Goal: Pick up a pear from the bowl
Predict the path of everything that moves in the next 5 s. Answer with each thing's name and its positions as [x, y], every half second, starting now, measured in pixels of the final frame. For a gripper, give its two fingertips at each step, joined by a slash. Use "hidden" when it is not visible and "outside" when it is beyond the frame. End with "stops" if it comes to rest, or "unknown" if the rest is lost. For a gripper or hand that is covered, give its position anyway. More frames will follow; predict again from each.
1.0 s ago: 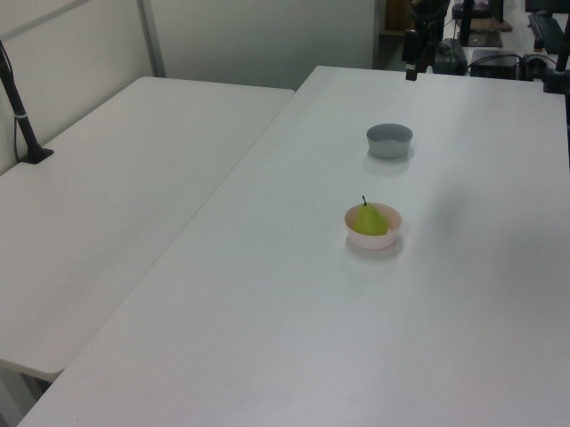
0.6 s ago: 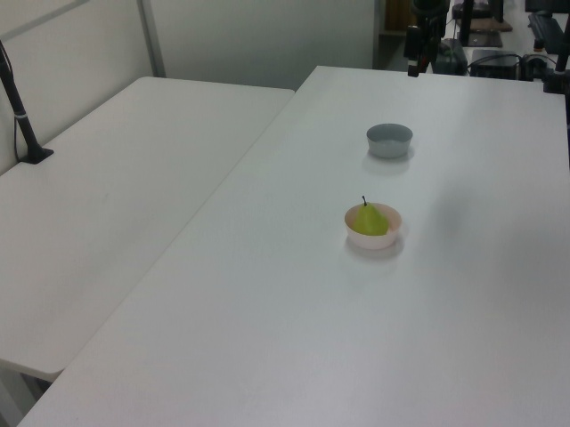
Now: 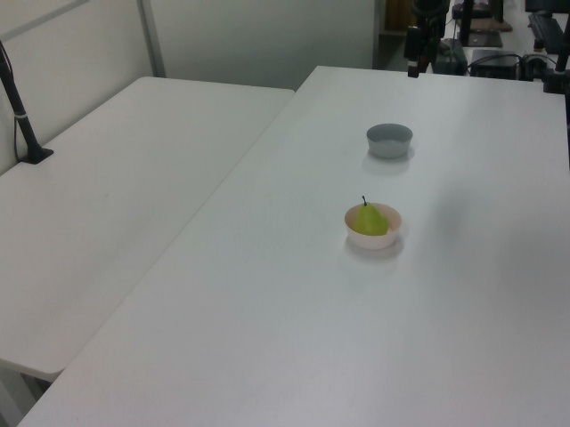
green pear: [370, 222] [370, 222] [370, 222] [370, 222] [370, 222] [370, 222] [367, 221] [365, 208] [372, 156] [389, 109] [396, 112]
gripper: [429, 64]/[413, 78] [414, 84]/[402, 101] [393, 123]/[388, 143] [376, 160]/[375, 184] [371, 192]/[374, 220] [372, 206]/[377, 233] [371, 209]/[375, 232] [368, 204]/[372, 226] [379, 143]/[380, 162] [399, 100]/[396, 116] [406, 106]/[402, 122]

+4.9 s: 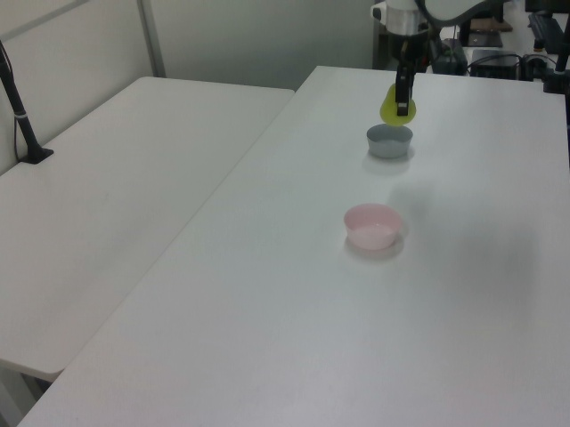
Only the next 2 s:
green pear: [397, 107] [385, 154] [383, 169] [382, 176] [382, 176]
gripper: [406, 101]/[402, 116] [393, 147]/[390, 163] [389, 165]/[387, 181] [388, 154]/[384, 175] [413, 86]/[404, 105]

